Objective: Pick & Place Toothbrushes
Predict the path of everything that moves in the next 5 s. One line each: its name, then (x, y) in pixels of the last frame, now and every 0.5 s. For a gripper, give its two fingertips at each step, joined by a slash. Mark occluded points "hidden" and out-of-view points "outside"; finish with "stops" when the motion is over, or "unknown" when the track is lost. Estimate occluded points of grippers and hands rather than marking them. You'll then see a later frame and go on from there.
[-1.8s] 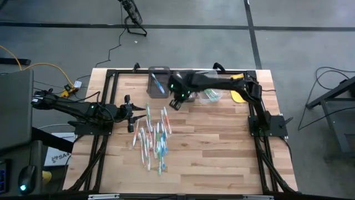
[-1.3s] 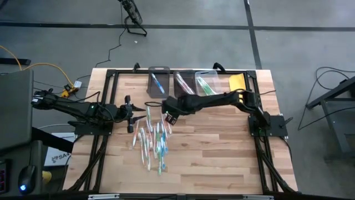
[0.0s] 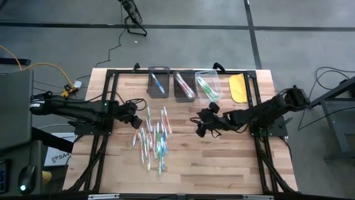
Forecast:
orange toothbrush: (135, 134) (135, 134) (135, 134) (135, 133) (130, 131) (142, 119) (160, 112) (164, 111) (164, 111) (171, 101) (181, 84)
robot's left gripper: (137, 119)/(140, 121) (136, 117)/(139, 120) (131, 119)/(134, 122) (133, 119)/(138, 124) (135, 122)/(135, 123) (146, 115)/(146, 115) (166, 107)/(166, 107) (167, 107)/(167, 107) (166, 107)/(166, 108) (162, 101)/(162, 108) (157, 102)/(157, 107)
robot's right gripper: (193, 120)/(196, 114) (194, 121)/(197, 115) (194, 121)/(197, 115) (194, 122)/(197, 116) (193, 122)/(196, 116) (186, 118)/(188, 112) (172, 120)/(174, 113) (161, 114)/(163, 107) (161, 112)/(161, 111) (168, 106)/(169, 105) (183, 86)/(183, 85)

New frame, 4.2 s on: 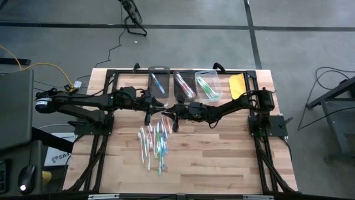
orange toothbrush: (164, 112) (175, 94) (185, 77) (181, 79) (181, 81) (182, 83) (183, 84) stops
robot's left gripper: (166, 107)/(166, 109) (159, 100)/(159, 107) (156, 102)/(157, 107) (154, 103)/(155, 107) (151, 104)/(152, 108) (151, 104)/(152, 109) (151, 104)/(151, 109) (151, 105)/(151, 109) (150, 105)/(151, 109) (145, 105)/(146, 109) (142, 109)/(143, 113)
robot's right gripper: (162, 112)/(162, 111) (175, 98)/(175, 97) (186, 83)/(187, 82) (185, 83)/(186, 83) (185, 87)/(185, 86) (185, 88)/(186, 87) (185, 87)/(187, 86) (182, 83)/(186, 79) (181, 80)/(181, 80) (181, 82)/(181, 82) (184, 95)/(184, 95)

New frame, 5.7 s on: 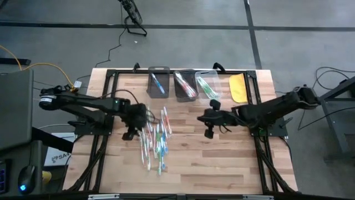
pink toothbrush: (141, 148) (141, 148) (141, 148) (141, 148) (141, 148) (140, 148) (139, 147) (142, 144) (155, 135) (167, 126) (174, 121)
green toothbrush: (148, 154) (148, 154) (148, 154) (148, 154) (148, 154) (150, 153) (153, 152) stops
robot's left gripper: (141, 132)/(139, 137) (141, 137)/(137, 141) (140, 140)/(137, 144) (140, 140)/(136, 145) (142, 139)/(136, 144) (141, 141)/(137, 143) (138, 144)/(138, 144) (140, 149)/(140, 149) (160, 132)/(160, 132) (168, 118)/(168, 118) (169, 117)/(169, 117)
robot's right gripper: (197, 119)/(197, 118) (197, 121)/(197, 120) (197, 121)/(197, 120) (197, 121)/(197, 121) (197, 121)/(197, 121) (197, 121)/(197, 121) (197, 121)/(197, 121) (197, 122)/(197, 121) (184, 125)/(184, 119) (177, 128)/(178, 119) (175, 127)/(176, 120)

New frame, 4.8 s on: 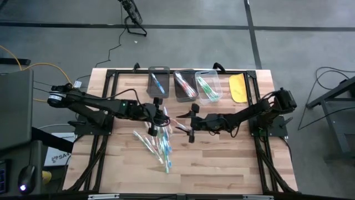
pink toothbrush: (174, 121) (173, 122) (172, 122) (172, 122) (172, 121) (172, 121) (172, 123) (175, 115) (184, 82) (184, 78) (183, 79)
robot's left gripper: (169, 118)/(169, 118) (169, 117)/(169, 117) (170, 117)/(170, 117) (171, 117)/(171, 117) (172, 117)/(172, 117) (172, 117)/(172, 117) (171, 119)/(171, 119) (165, 108)/(164, 114) (151, 101)/(152, 107) (143, 98)/(144, 104) (138, 100)/(140, 107)
robot's right gripper: (175, 126)/(176, 117) (175, 126)/(175, 123) (175, 130)/(175, 127) (175, 133)/(174, 124) (175, 128)/(174, 126) (174, 133)/(173, 124) (169, 126)/(169, 126) (171, 115)/(171, 115) (180, 82)/(180, 82) (179, 75)/(179, 75) (179, 81)/(179, 81)

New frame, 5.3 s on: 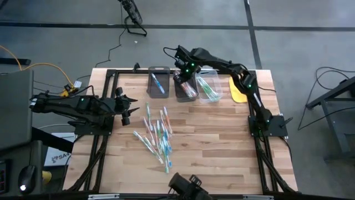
pink toothbrush: (182, 81) (182, 83) (183, 84) (183, 85) (184, 85) (184, 85) (184, 86) (184, 86) (185, 87) (186, 88) hidden
robot's right gripper: (181, 82)/(182, 82) (181, 84)/(182, 84) (180, 84)/(183, 81) (178, 82)/(178, 82) (180, 79)/(180, 79) (179, 80)/(179, 80) (180, 82)/(180, 82) (186, 83)/(186, 83) (190, 92)/(190, 91) (191, 93)/(191, 93) (187, 96)/(188, 95)

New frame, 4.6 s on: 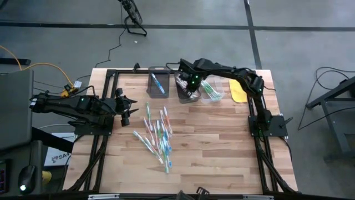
red toothbrush: (168, 120) (168, 120) (168, 120) (168, 120) (168, 120) (169, 120) (169, 120) (169, 120) (170, 119) (171, 121) (181, 97)
robot's right gripper: (191, 92)/(191, 92) (185, 100)/(186, 98) (173, 111)/(177, 107) (169, 118)/(173, 114) (165, 121)/(169, 117) (166, 122)/(170, 118) (167, 120)/(170, 116) (168, 121)/(172, 117) (170, 121)/(172, 120) (172, 121)/(172, 121) (181, 98)/(182, 98)

